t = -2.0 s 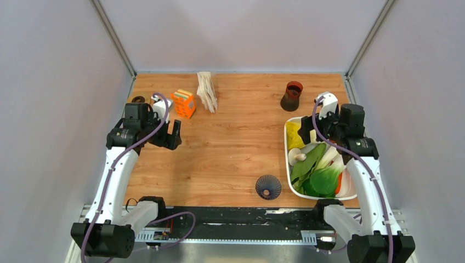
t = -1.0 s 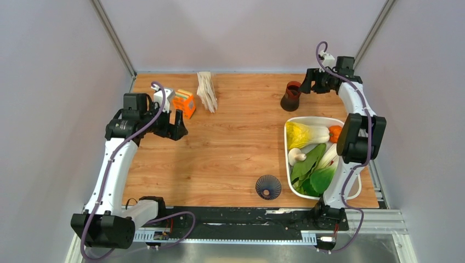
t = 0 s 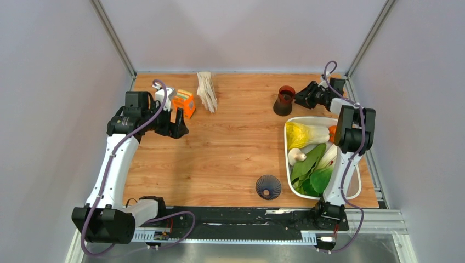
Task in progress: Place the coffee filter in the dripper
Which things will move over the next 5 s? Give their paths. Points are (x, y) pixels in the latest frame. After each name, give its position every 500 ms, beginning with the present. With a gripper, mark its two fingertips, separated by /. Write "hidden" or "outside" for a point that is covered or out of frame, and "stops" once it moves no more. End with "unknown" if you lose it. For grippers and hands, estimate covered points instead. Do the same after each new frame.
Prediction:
dark red glass carafe: (284, 101) (266, 109) (252, 114) (252, 114) (252, 114) (250, 116) (238, 130) (231, 133) (231, 134) (230, 134) (228, 139)
robot's left gripper: (171, 125)/(187, 131) (172, 125)/(188, 131) (174, 125)/(189, 131) (177, 125)/(192, 131) (178, 125)/(192, 131) (178, 124)/(192, 131) (179, 123)/(193, 130) (180, 123)/(193, 131) stops
robot's right gripper: (292, 96)/(295, 100) (275, 101)/(278, 104) (259, 119)/(263, 121) (263, 108)/(269, 104) (260, 93)/(267, 94) (253, 107)/(259, 111) (241, 124)/(246, 129) (230, 140)/(235, 139) (247, 135)/(248, 115) (240, 140)/(237, 120) (234, 150)/(231, 132)

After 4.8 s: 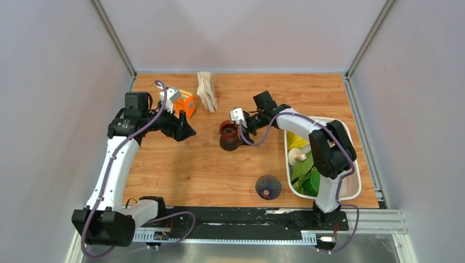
dark red glass carafe: (230, 136) (226, 145) (225, 149) stops
wooden ring dripper holder: hidden hidden hidden hidden hidden (138, 103) (138, 103) (140, 106) (144, 106) (173, 115) (198, 137)
robot's left gripper: (183, 124)/(195, 132) (182, 124)/(195, 132) (173, 120)/(188, 124) (130, 100)/(141, 100) (137, 96)/(142, 96) (138, 99)/(143, 99) (139, 101)/(142, 100) (143, 102)/(143, 102) (144, 100)/(144, 100) (176, 115)/(176, 115) (201, 137)/(201, 137)
robot's right gripper: (236, 145)/(232, 126) (232, 154)/(231, 136) (234, 160)/(234, 141) (240, 136)/(248, 118) (247, 130)/(256, 115) (247, 131)/(256, 116) (245, 130)/(254, 116) (245, 129)/(255, 115) (255, 128)/(262, 106) (234, 142)/(236, 116) (215, 151)/(210, 139)

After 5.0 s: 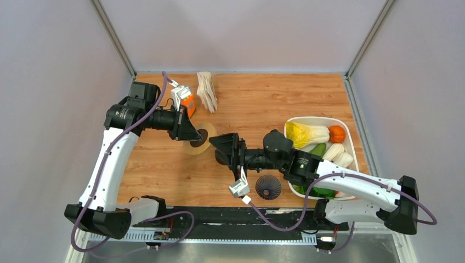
wooden ring dripper holder: (199, 138) (203, 141) (211, 132) (228, 127) (233, 132) (230, 135) (227, 136) (223, 137) (224, 134) (224, 136) (223, 139)
robot's left gripper: (202, 138)/(202, 138) (205, 142)/(205, 142) (184, 104)/(195, 115) (188, 110)/(197, 119) (209, 133)/(212, 140) (216, 139)/(217, 143) (219, 146)/(219, 146) (212, 144)/(212, 144) (213, 139)/(213, 139) (213, 141)/(213, 141) (213, 144)/(213, 144)
robot's right gripper: (214, 152)/(209, 141) (209, 150)/(206, 147) (214, 147)/(214, 146) (246, 110)/(246, 109) (242, 126)/(242, 125) (241, 125)/(240, 125) (238, 123)/(239, 119) (245, 115)/(255, 110) (245, 120)/(255, 115) stops

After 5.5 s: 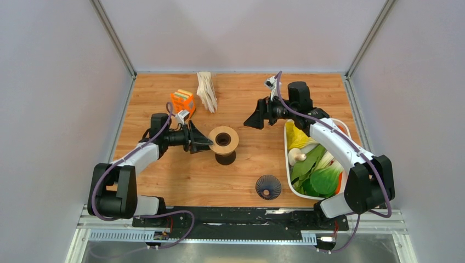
ribbed dark glass dripper cone: (268, 187) (268, 187) (268, 187) (268, 187) (268, 187) (268, 187) (268, 187) (270, 185) (259, 169) (237, 142) (228, 132)
robot's left gripper: (210, 147)/(212, 142) (200, 144)/(203, 139) (183, 127)/(190, 129) (198, 144)/(199, 144) (205, 145)/(205, 145) (210, 144)/(211, 144) (194, 135)/(202, 137) (193, 129)/(201, 134) stops
robot's right gripper: (244, 123)/(254, 117) (251, 126)/(261, 113) (265, 168)/(269, 151) (268, 174)/(271, 158) (267, 174)/(271, 158) (267, 173)/(271, 157) (268, 177)/(271, 163) (270, 178)/(271, 169) (263, 166)/(263, 166) (240, 126)/(240, 126) (233, 120)/(233, 120)

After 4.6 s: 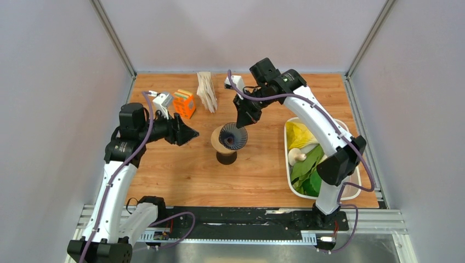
robot's left gripper: (189, 128)/(198, 132) (190, 128)/(199, 132) (190, 129)/(199, 133) (191, 129)/(199, 133) (194, 127)/(202, 131) (205, 128)/(211, 131) (209, 126)/(214, 127) (213, 129)/(217, 130) (214, 130)/(217, 131) stops
robot's right gripper: (238, 126)/(238, 126) (233, 121)/(233, 121) (234, 123)/(234, 123) (230, 128)/(236, 121) (246, 127)/(251, 120) (241, 125)/(245, 121) (237, 127)/(240, 125) (236, 129)/(238, 127) (235, 130)/(236, 129) stops

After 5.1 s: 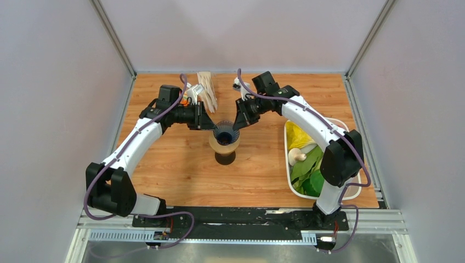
robot's left gripper: (216, 128)/(217, 128) (215, 129)/(216, 129) (215, 129)/(216, 129) (214, 130)/(215, 130) (214, 130)/(215, 130) (214, 130)/(215, 130) (213, 130)/(214, 130) (213, 129)/(213, 129) (213, 129)/(215, 130) (213, 127)/(219, 128) (203, 104)/(212, 106)
robot's right gripper: (233, 129)/(234, 129) (233, 129)/(233, 129) (232, 129)/(232, 128) (231, 128)/(232, 128) (231, 128)/(231, 128) (231, 128)/(231, 128) (230, 128)/(230, 127) (228, 131)/(230, 129) (228, 132)/(232, 129) (226, 130)/(234, 123) (229, 117)/(241, 108)

